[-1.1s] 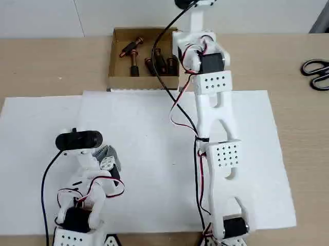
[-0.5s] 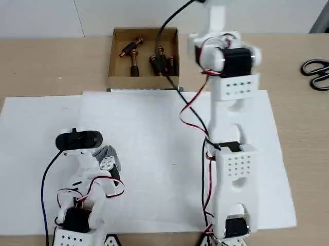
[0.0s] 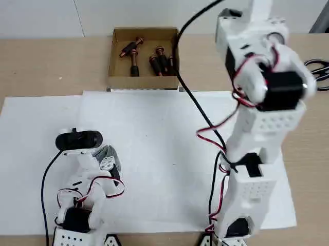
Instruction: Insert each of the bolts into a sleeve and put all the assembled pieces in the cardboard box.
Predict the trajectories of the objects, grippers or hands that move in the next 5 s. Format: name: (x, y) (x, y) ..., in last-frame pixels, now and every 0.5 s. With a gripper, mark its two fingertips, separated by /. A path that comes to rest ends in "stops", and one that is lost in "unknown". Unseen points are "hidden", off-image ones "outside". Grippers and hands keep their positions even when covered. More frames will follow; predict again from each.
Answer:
right gripper: (226, 20)/(239, 18) (249, 13)/(260, 13) (243, 94)/(254, 93) (229, 145)/(238, 144) (218, 162)/(225, 161) (216, 173)/(222, 173) (215, 175)/(222, 174) stops

